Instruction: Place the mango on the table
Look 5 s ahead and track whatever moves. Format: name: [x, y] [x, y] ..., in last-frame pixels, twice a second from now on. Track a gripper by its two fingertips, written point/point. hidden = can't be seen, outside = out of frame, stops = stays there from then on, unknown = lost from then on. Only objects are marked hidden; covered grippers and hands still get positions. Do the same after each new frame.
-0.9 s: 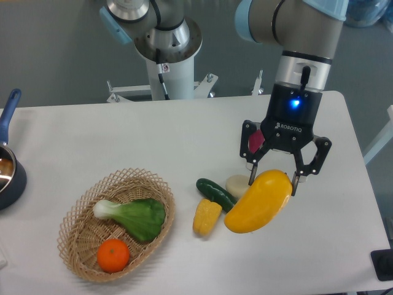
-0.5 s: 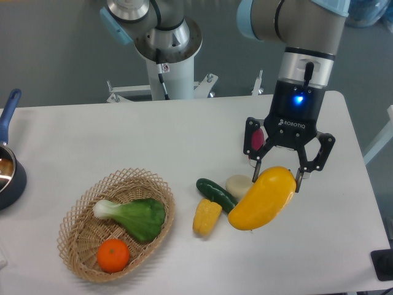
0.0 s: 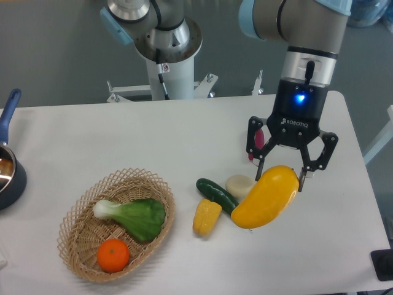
yellow mango: [266, 197] [269, 206] [276, 216] [280, 226] [278, 235] [274, 244] [273, 249] [273, 246] [272, 243] stops
gripper: [291, 190]/[265, 183] [292, 201]/[268, 193] [297, 211]/[277, 203] [300, 223]/[281, 215] [298, 234]/[280, 226] [293, 240]/[276, 232] [292, 248]/[275, 240] [298, 248]/[269, 234] [306, 249]/[272, 233] [337, 239]/[291, 224] [376, 183]/[326, 172]

